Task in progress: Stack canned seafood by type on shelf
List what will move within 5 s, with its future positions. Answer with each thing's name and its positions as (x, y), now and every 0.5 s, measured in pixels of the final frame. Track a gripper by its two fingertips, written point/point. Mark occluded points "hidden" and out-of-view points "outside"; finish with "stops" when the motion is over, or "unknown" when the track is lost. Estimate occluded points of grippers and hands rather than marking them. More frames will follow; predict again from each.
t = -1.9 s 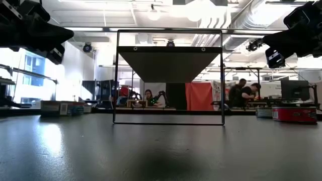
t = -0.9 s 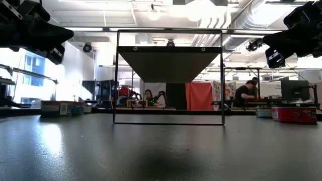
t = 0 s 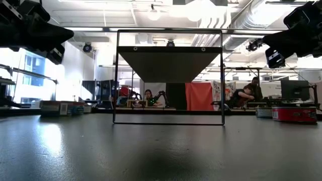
right gripper: (263, 41)/(264, 38) (263, 41)/(264, 38) (263, 41)/(264, 38) (263, 41)/(264, 38) (263, 41)/(264, 38) (263, 41)/(264, 38) (259, 20)/(261, 18) outside outside outside (318, 98)/(321, 97)

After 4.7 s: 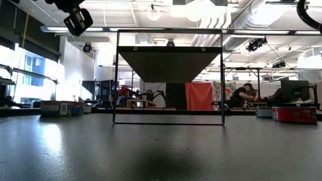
blue tuna can: hidden (317, 117) (259, 117) (190, 118) (176, 119) (176, 119) (174, 119) (172, 119) (172, 119) (168, 118) (160, 110)
left gripper: outside outside (96, 18)/(94, 15) (105, 28)/(102, 25) (134, 56)/(135, 52) (148, 80)/(151, 76) (143, 80)/(146, 76) (135, 68)/(137, 64) (125, 67)/(129, 60) (128, 79)/(132, 73) (125, 92)/(128, 87)
right gripper: outside (318, 98)/(321, 97) (269, 95)/(275, 94) (232, 57)/(238, 56) (257, 104)/(257, 100) (255, 123)/(250, 117) (238, 116)/(233, 110) (228, 115)/(226, 109) (231, 110)/(229, 104) (229, 105)/(225, 99) (213, 89)/(209, 84)

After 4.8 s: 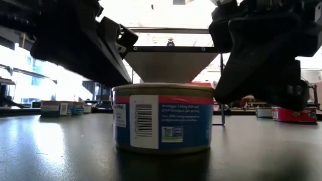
blue tuna can: (163, 118) (156, 98) (155, 88) (163, 91) (170, 95) (172, 96) (170, 96) (167, 97) (168, 82) hidden hidden
left gripper: (129, 90)/(132, 85) (118, 95)/(122, 89) (120, 108)/(124, 102) (150, 102)/(153, 97) (181, 97)/(181, 91) outside outside outside outside outside outside
right gripper: (219, 103)/(215, 97) (204, 69)/(200, 64) (168, 34)/(167, 29) outside outside outside (179, 22)/(193, 55) (164, 76)/(195, 80) (167, 79)/(184, 78) outside outside

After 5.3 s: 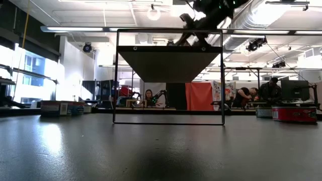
right gripper: (177, 45)/(191, 48) (180, 58)/(188, 60) (177, 58)/(188, 65) (174, 58)/(187, 68) (175, 59)/(189, 68) (181, 57)/(195, 67) (194, 52)/(209, 62) (224, 36)/(241, 53) (245, 23)/(270, 48) outside outside

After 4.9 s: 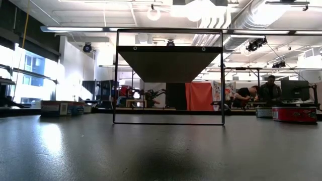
red seafood can: hidden hidden (223, 124) (213, 123) (216, 123) (211, 115) (194, 101) (179, 96) (173, 95) (184, 94) (190, 94)
left gripper: outside outside (145, 4)/(146, 1) (169, 55)/(171, 49) (179, 92)/(181, 87) (175, 104)/(178, 100) (161, 108)/(164, 102) (153, 117)/(156, 112) (152, 113)/(155, 107) (177, 82)/(180, 73) outside
right gripper: outside outside (212, 98)/(216, 94) (288, 62)/(292, 59) (277, 100)/(277, 96) (253, 106)/(249, 101) (237, 72)/(233, 67) (215, 40)/(212, 34) (220, 27)/(217, 22) (229, 27)/(226, 22) outside

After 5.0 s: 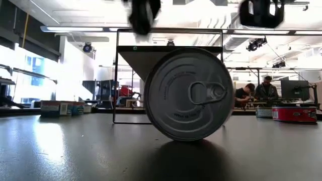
red seafood can: (190, 94) (208, 94) (204, 94) (200, 94) (198, 84) (197, 69) (197, 53) hidden hidden hidden hidden
right gripper: outside outside outside (211, 106)/(220, 101) (206, 94)/(217, 91) (197, 73)/(211, 75) (188, 53)/(205, 58) (186, 50)/(201, 55) (189, 57)/(200, 62) (192, 64)/(198, 68) (190, 64)/(197, 69)

